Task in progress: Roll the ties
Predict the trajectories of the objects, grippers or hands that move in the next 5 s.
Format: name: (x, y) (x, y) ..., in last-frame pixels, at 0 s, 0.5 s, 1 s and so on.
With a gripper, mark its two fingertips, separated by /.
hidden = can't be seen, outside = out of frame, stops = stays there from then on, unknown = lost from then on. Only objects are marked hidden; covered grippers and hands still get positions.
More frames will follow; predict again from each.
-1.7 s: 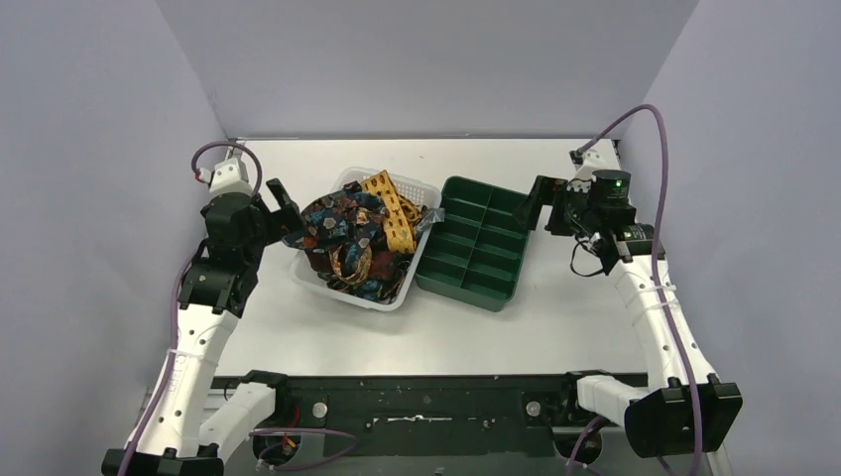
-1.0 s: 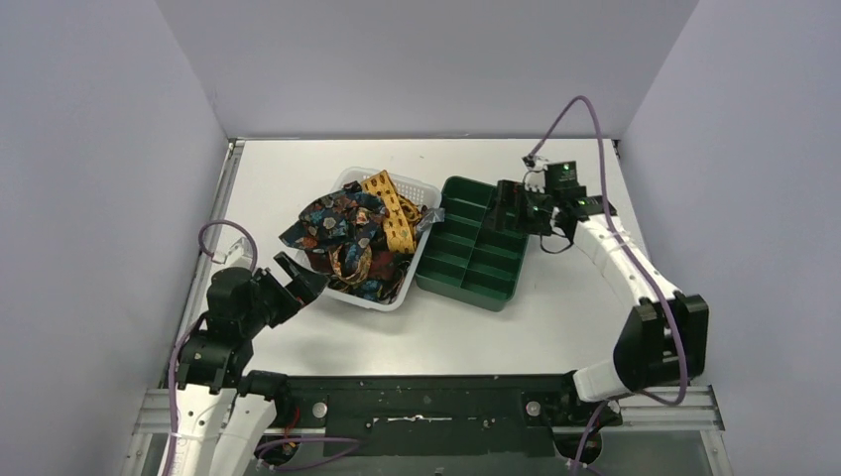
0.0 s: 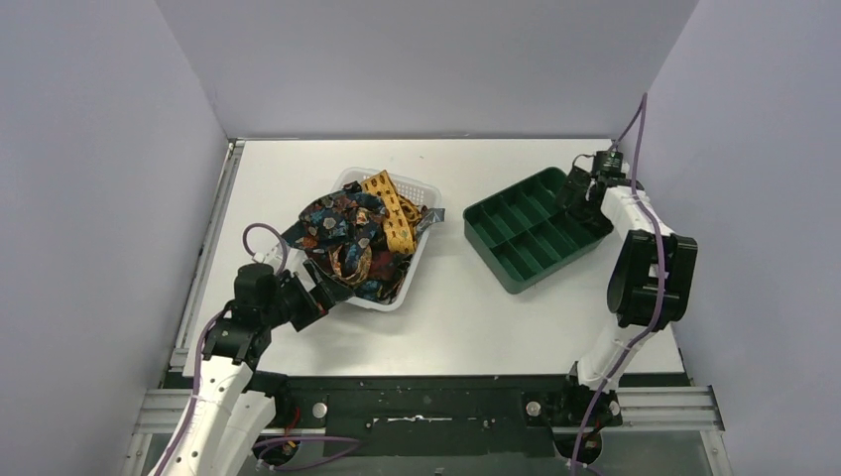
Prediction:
white plastic basket: (368, 238) (368, 238) (368, 238) (368, 238) (368, 238) (348, 223) (322, 204) stops
green compartment tray: (537, 229) (541, 226) (544, 222) (547, 213) (550, 204) stops
dark floral tie: (336, 221) (336, 221) (336, 221) (336, 221) (336, 221) (317, 203) (293, 179) (293, 175) (293, 175) (293, 173) (295, 161)
robot's left gripper: (328, 309)/(353, 291) (329, 305)/(353, 288) (330, 306)/(353, 288) (332, 304)/(353, 285) (331, 304)/(354, 284) (285, 295)/(310, 268) (277, 293)/(306, 266) (265, 218)/(293, 192) (259, 179)/(279, 159) (265, 171)/(280, 157) (276, 144)/(277, 143)
robot's right gripper: (556, 208)/(590, 225) (485, 234)/(523, 239) (479, 287)/(517, 292) (484, 237)/(521, 245) (418, 284)/(447, 278) (359, 304)/(386, 292) (322, 265)/(348, 253) (395, 263)/(424, 250) (426, 254)/(462, 242) (436, 259)/(473, 246) (440, 260)/(479, 248)

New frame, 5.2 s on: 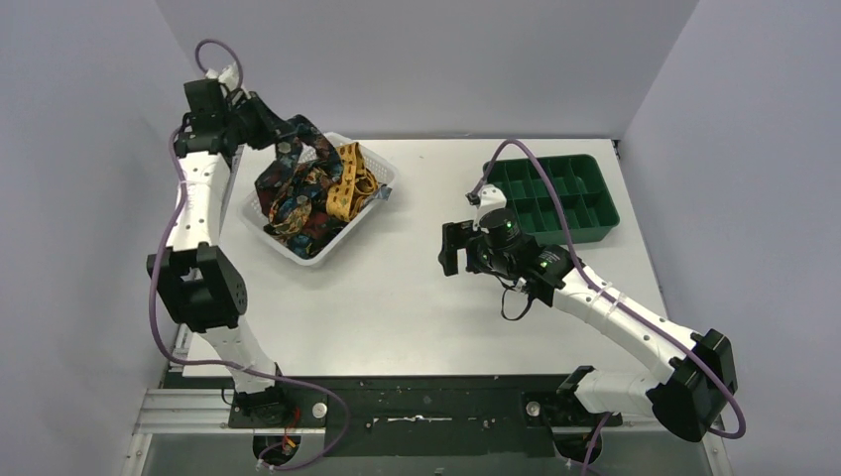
white plastic basket: (319, 200) (319, 200) (319, 200) (319, 200) (315, 195) (308, 190) stops
dark floral tie: (296, 155) (418, 244) (466, 322) (467, 329) (465, 328) (464, 327) (464, 326) (464, 323) (460, 304) (453, 299) (447, 299)
robot's left gripper: (295, 130)/(296, 129) (441, 197)/(443, 198) (481, 300)/(488, 305) (408, 272)/(436, 275) (352, 252)/(382, 248) (349, 250)/(378, 247) (371, 262)/(399, 259) (383, 261)/(399, 260) (385, 270)/(386, 270) (345, 293)/(346, 293) (328, 309)/(329, 308)
robot's right gripper: (440, 257)/(479, 248) (483, 226)/(522, 233) (510, 237)/(549, 248) (488, 272)/(523, 278) (476, 304)/(512, 306) (471, 324)/(510, 319) (435, 368)/(465, 342) (451, 363)/(458, 357) (459, 310)/(462, 309) (482, 289)/(489, 292) (495, 280)/(532, 280)

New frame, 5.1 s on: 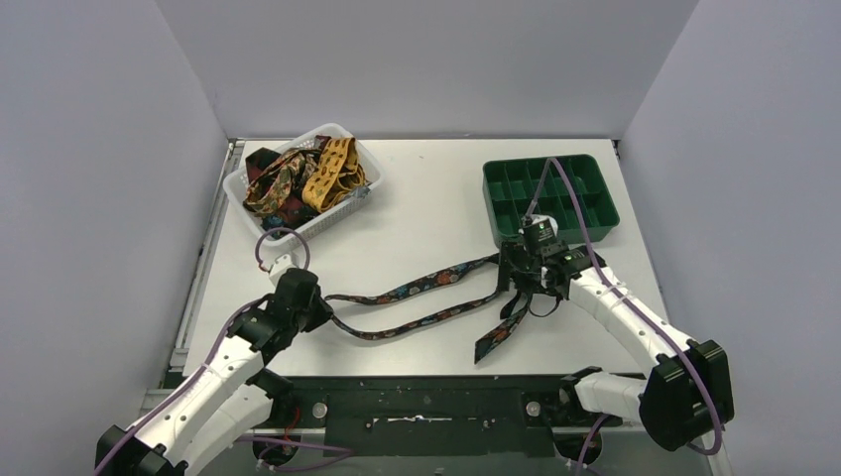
robot's left gripper: (327, 310)/(330, 308) (316, 311)/(337, 299) (313, 309)/(336, 294) (313, 318)/(335, 301) (313, 316)/(335, 298) (314, 316)/(336, 298) (311, 318)/(332, 299) (303, 327)/(322, 303) (304, 332)/(322, 308) (304, 329)/(322, 305) (302, 325)/(320, 300)
robot's right gripper: (502, 286)/(538, 288) (508, 301)/(543, 304) (509, 298)/(534, 300) (487, 289)/(490, 288) (495, 297)/(513, 301) (517, 273)/(546, 276) (434, 299)/(451, 274) (400, 331)/(397, 296) (390, 324)/(384, 288) (384, 318)/(379, 291) (382, 309)/(381, 299)

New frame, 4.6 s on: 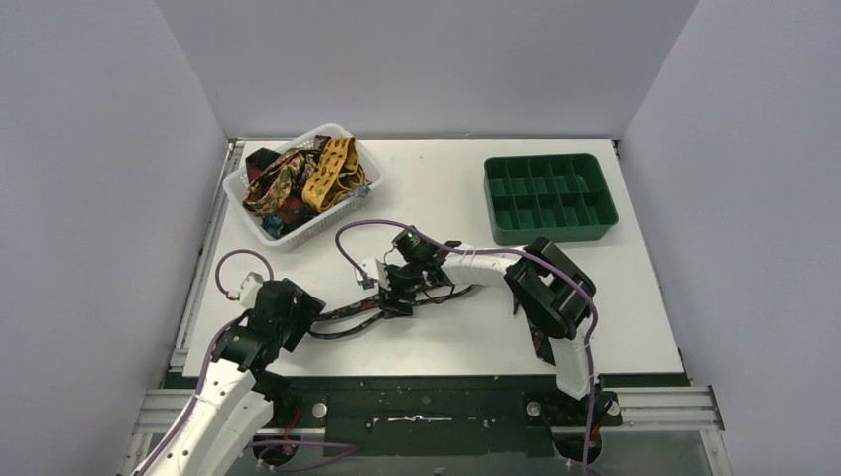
robot's left gripper: (304, 328)/(321, 304) (301, 325)/(320, 300) (301, 325)/(320, 300) (294, 307)/(312, 282) (301, 302)/(321, 279) (334, 303)/(355, 285) (348, 305)/(367, 291) (346, 307)/(366, 294) stops
robot's right gripper: (384, 317)/(379, 294) (382, 308)/(382, 300) (375, 307)/(375, 304) (388, 337)/(388, 335) (383, 308)/(388, 307) (407, 276)/(422, 262) (467, 279)/(484, 245) (473, 298)/(474, 259) (468, 300)/(468, 260) (459, 283)/(458, 244) (458, 278)/(456, 240)

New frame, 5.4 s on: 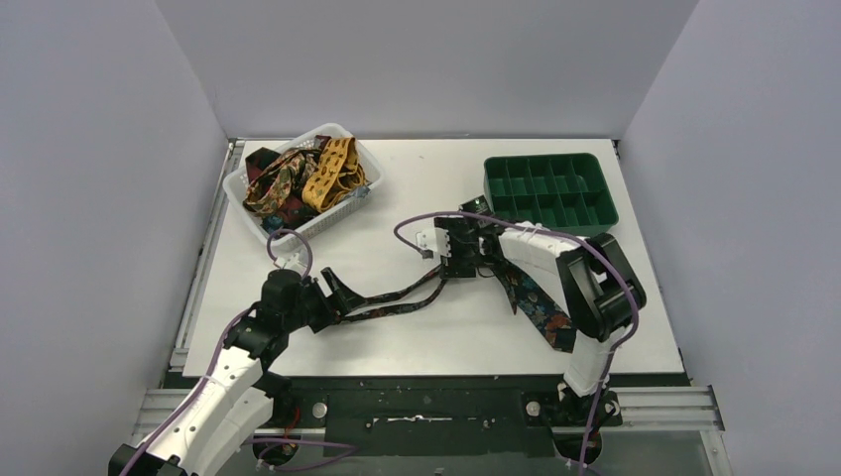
dark floral tie: (460, 285) (460, 291) (447, 313) (447, 310) (451, 308) (451, 308) (450, 308) (449, 311) stops
robot's right gripper: (452, 270)/(448, 236) (452, 289)/(451, 286) (436, 329)/(435, 327) (442, 322)/(437, 310) (450, 273)/(461, 236) (470, 302)/(490, 266) (471, 311)/(472, 271) (457, 304)/(457, 301) (450, 327)/(449, 324) (458, 294)/(468, 268) (500, 268)/(539, 275)

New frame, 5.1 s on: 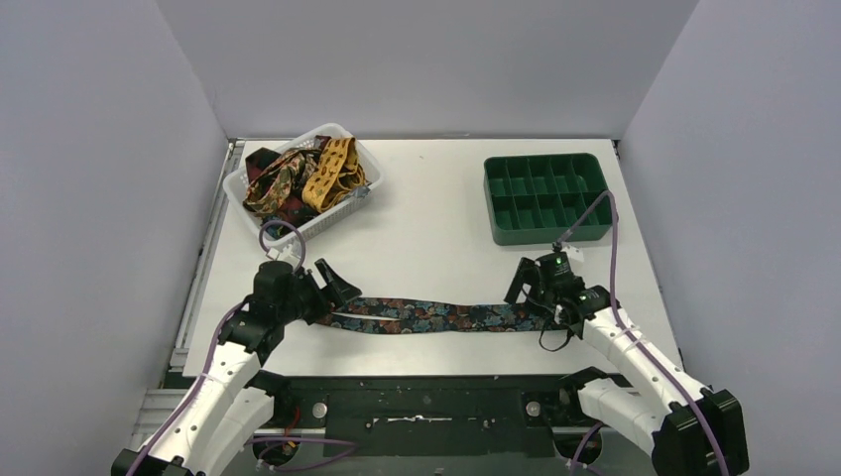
dark floral tie: (448, 317) (457, 310) (464, 305) (463, 305) (462, 305) (462, 305) (463, 304) (454, 305) (445, 306) (438, 306) (436, 306)
robot's left gripper: (338, 303)/(359, 291) (338, 302)/(359, 289) (339, 303)/(359, 290) (339, 303)/(360, 290) (339, 303)/(359, 290) (339, 303)/(359, 290) (338, 304)/(359, 291) (333, 305)/(354, 291) (316, 304)/(339, 286) stops
robot's right gripper: (508, 295)/(545, 310) (529, 285)/(556, 309) (555, 269)/(577, 289) (544, 287)/(554, 295) (538, 290)/(550, 297) (543, 292)/(546, 293) (570, 279)/(572, 280) (574, 279)/(584, 286) (441, 267)/(467, 245) (402, 319)/(402, 280) (406, 324)/(403, 303)

